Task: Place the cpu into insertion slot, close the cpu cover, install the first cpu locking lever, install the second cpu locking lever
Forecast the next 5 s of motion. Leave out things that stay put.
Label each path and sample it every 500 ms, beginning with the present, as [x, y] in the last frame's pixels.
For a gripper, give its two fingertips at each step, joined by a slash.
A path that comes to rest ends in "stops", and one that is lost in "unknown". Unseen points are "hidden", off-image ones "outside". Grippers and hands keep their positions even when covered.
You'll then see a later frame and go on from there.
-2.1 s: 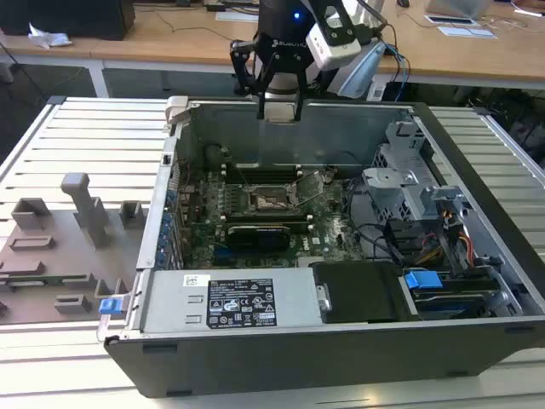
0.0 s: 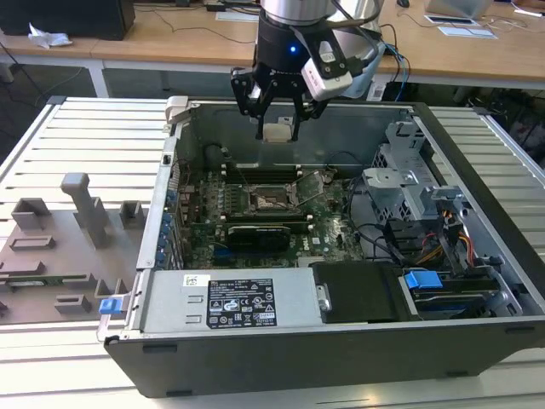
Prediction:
silver CPU chip: [277, 133] [277, 135] [276, 138] [276, 140] [276, 142] [276, 144] [275, 146] stops
gripper: [291, 139]/[262, 138] [291, 141]/[262, 140] [291, 143]/[262, 142] [290, 145]/[262, 144] [290, 148]/[262, 147] [290, 150]/[262, 149] [289, 154]/[261, 153] stops

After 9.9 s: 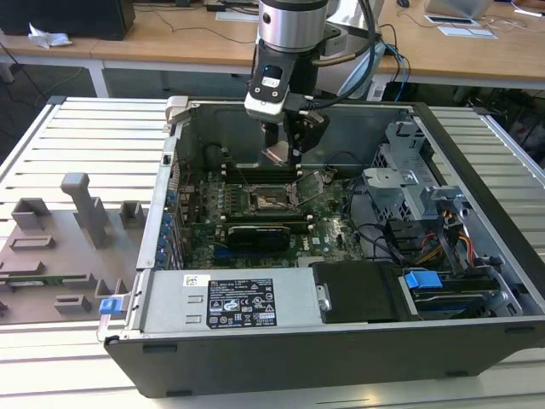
gripper: [292, 164]/[273, 150] [292, 165]/[274, 150] [291, 166]/[275, 150] [291, 166]/[276, 150] [290, 167]/[278, 150] [289, 168]/[280, 150] [289, 168]/[281, 150] [288, 169]/[282, 151] stops

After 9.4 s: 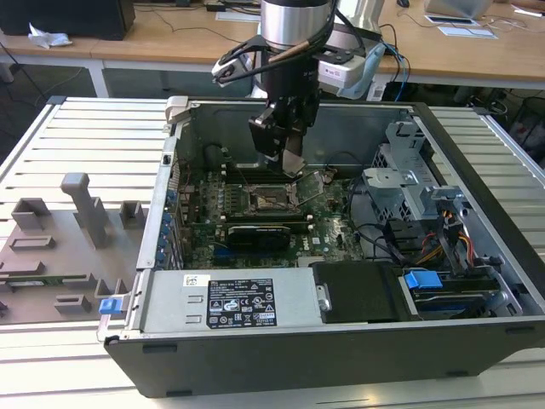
gripper: [277, 172]/[293, 158] [277, 172]/[293, 158] [280, 172]/[292, 156] [283, 172]/[290, 155] [285, 172]/[289, 154] [287, 172]/[288, 154] [288, 171]/[287, 153] stops

